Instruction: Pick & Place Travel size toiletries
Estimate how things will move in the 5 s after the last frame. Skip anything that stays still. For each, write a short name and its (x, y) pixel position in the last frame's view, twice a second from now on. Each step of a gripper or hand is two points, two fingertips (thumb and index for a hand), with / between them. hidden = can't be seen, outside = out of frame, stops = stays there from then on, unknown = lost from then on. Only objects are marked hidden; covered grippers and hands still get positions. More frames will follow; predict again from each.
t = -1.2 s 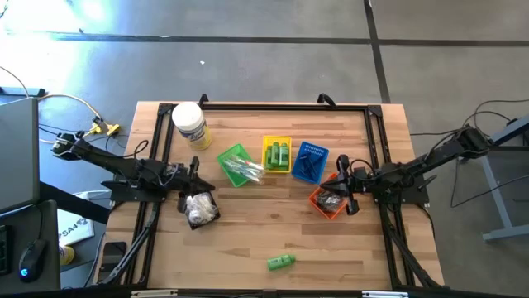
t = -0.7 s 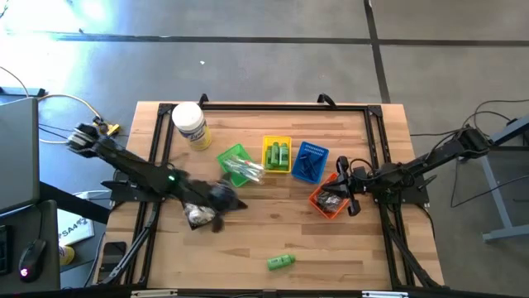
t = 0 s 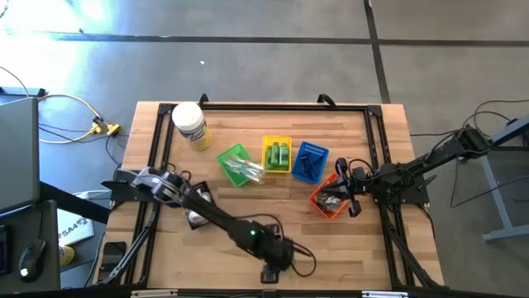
small green bottle: hidden hidden hidden hidden hidden (225, 154) (228, 156) (249, 152) (272, 150) (279, 151) (279, 152)
robot's left gripper: (280, 250)/(280, 265) (279, 247)/(281, 265) (282, 251)/(281, 258) (292, 231)/(291, 238) (258, 168)/(260, 176) (221, 159)/(223, 165) (223, 160)/(225, 165) (248, 156)/(251, 162) (269, 145)/(274, 148) (274, 149)/(279, 151) (274, 151)/(282, 156)

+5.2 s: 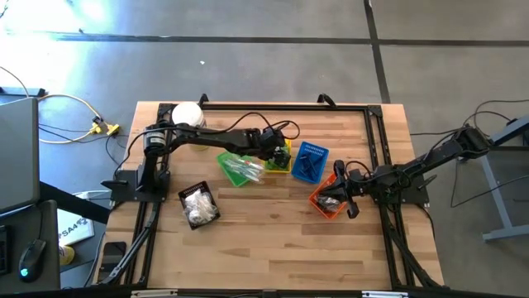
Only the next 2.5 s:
human hand: outside outside outside (13, 257)/(31, 259) (22, 250)/(42, 253) (26, 249)/(46, 253)
robot's left gripper: (273, 151)/(283, 157) (269, 150)/(279, 157) (271, 148)/(278, 162) (228, 178)/(227, 185) (215, 180)/(215, 180) (208, 174)/(208, 174)
robot's right gripper: (319, 193)/(319, 192) (319, 193)/(319, 192) (319, 193)/(319, 193) (319, 192)/(319, 191) (317, 184)/(317, 184) (314, 167)/(314, 167)

